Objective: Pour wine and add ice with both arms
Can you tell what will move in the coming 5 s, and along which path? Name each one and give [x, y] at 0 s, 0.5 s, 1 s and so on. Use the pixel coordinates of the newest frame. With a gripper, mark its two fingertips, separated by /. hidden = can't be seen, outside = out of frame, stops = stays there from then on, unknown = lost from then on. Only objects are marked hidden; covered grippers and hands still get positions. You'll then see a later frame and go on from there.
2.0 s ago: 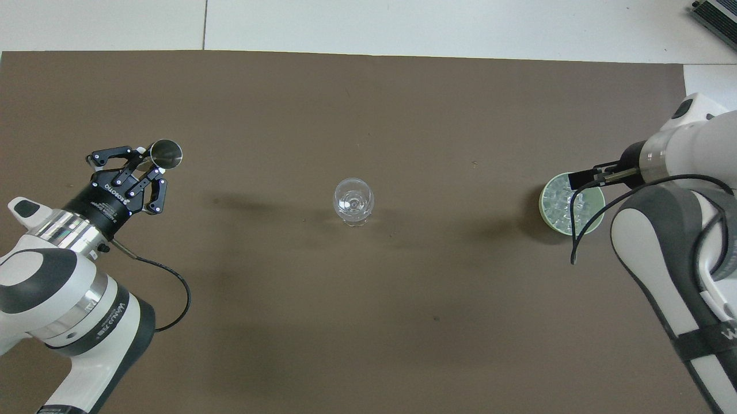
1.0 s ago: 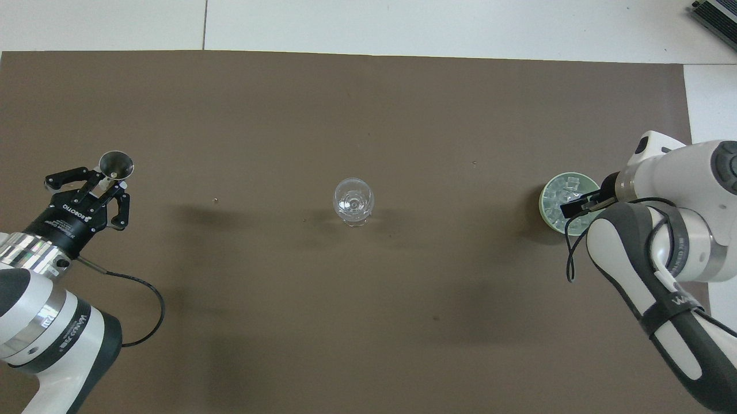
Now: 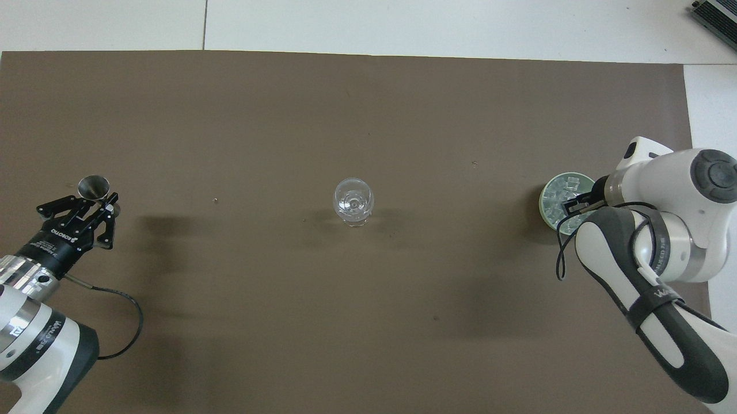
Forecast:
steel jigger: [97, 193] [98, 192] [96, 185] [99, 178] stops
robot's left gripper: [102, 188]/[113, 193] [104, 186]/[113, 190] [101, 178]/[111, 182] [105, 171]/[115, 175] stops
robot's right gripper: [584, 199]/[565, 206] [579, 200]/[569, 204] [584, 194]/[573, 197] [584, 178]/[572, 181] [545, 168]/[532, 168] [478, 164]/[464, 162] [425, 167]/[412, 164] [379, 172]/[366, 168] [359, 186]/[346, 183] [358, 190]/[345, 187] [359, 194]/[340, 190]

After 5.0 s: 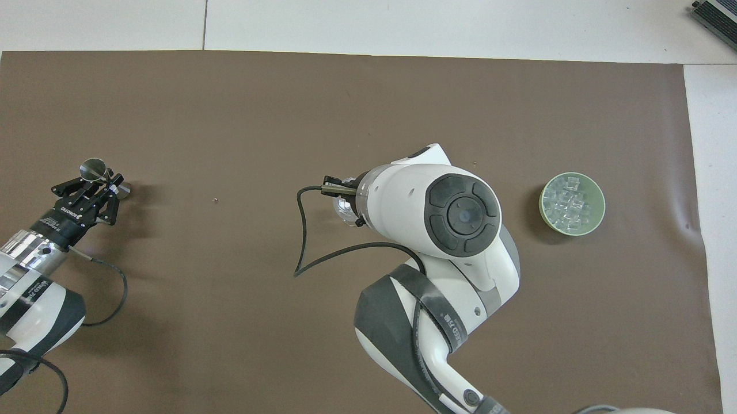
robot's left gripper: [111, 170]/[119, 175] [110, 168]/[119, 172] [114, 167]/[123, 172] [115, 167]/[123, 172] [112, 166]/[125, 173] [108, 165]/[128, 176] [103, 164]/[129, 178] [98, 164]/[128, 180] [90, 160]/[122, 176] [83, 156]/[116, 173] [80, 154]/[115, 172]
robot's right gripper: [359, 194]/[340, 190] [377, 194]/[329, 183] [440, 155]/[393, 140] [493, 146]/[444, 134] [556, 144]/[502, 134] [613, 155]/[553, 145] [641, 166]/[577, 156] [695, 182]/[630, 170] [720, 192]/[653, 181] [720, 208]/[653, 198] [723, 203]/[656, 197]

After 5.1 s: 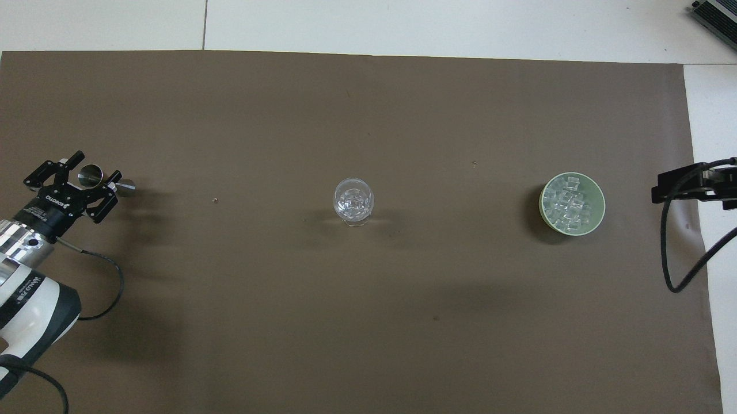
robot's left gripper: [81, 153]/[116, 171] [77, 143]/[115, 163] [71, 110]/[110, 142] [87, 86]/[110, 135] [87, 85]/[83, 141] [111, 106]/[78, 148] [117, 131]/[62, 153] [108, 160]/[45, 173] [99, 175]/[33, 184] stops

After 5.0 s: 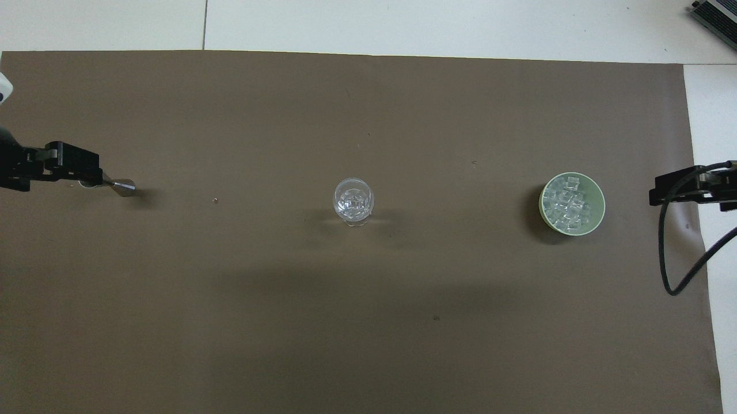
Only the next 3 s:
robot's left gripper: [96, 177]/[28, 183] [104, 179]/[36, 184] [98, 180]/[29, 186] [80, 180]/[11, 186] stops

